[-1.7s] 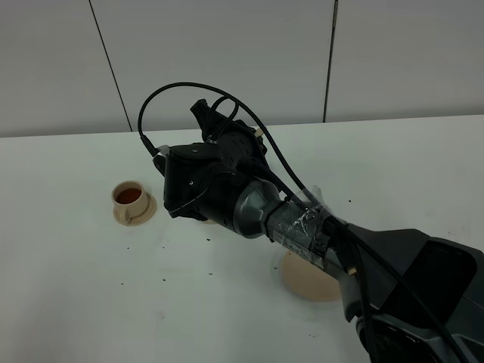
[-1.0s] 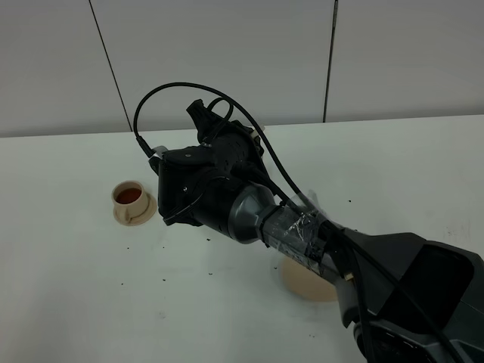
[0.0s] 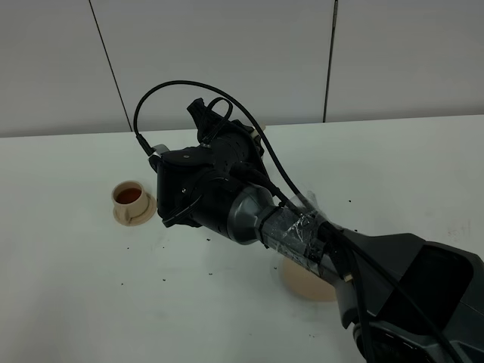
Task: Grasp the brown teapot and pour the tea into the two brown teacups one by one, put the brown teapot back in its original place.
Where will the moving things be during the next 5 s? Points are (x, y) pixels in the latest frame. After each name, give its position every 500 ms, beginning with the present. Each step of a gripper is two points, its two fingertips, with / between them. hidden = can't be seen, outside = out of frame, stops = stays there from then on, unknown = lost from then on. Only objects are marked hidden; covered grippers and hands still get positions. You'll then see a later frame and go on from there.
brown teapot: (229, 161) (227, 160) hidden hidden hidden (209, 179) (208, 179) (210, 168) (238, 177) (276, 200) (300, 212)
black robot gripper: (262, 152)/(253, 136) (261, 153)/(252, 137) (260, 159)/(251, 144) (261, 170)/(250, 155) (263, 183)/(254, 169) (265, 195)/(258, 182) (264, 199)/(258, 187) (261, 192)/(256, 180) (280, 203)/(279, 191) (314, 227)/(314, 215) (340, 248)/(340, 235)

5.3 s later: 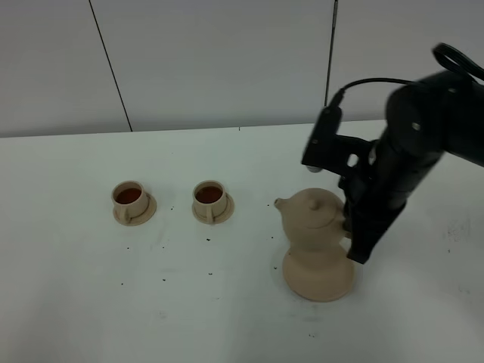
brown teapot: (315, 219) (318, 233) (321, 247) (324, 257) (323, 259) (320, 260) stops
black robot gripper: (357, 261)/(356, 248) (358, 278)/(358, 264) (360, 294)/(360, 280) (362, 305)/(362, 291) (361, 305)/(361, 290) (358, 301)/(358, 287) (357, 300)/(357, 287) (356, 300)/(356, 286) (355, 301)/(355, 287) (353, 302)/(354, 288) (352, 303)/(358, 286)

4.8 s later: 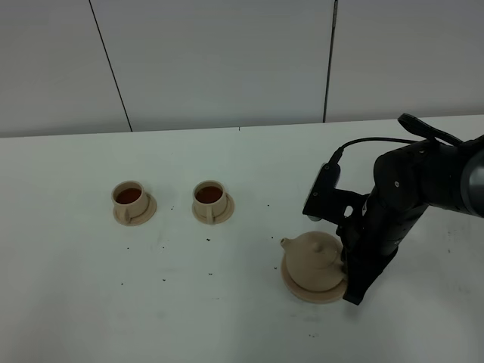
black robot gripper: (352, 302)/(353, 289) (351, 303)/(368, 281) (350, 300)/(373, 278) (363, 268)/(374, 249) (375, 237)/(376, 221) (387, 205)/(377, 192) outside outside outside outside outside

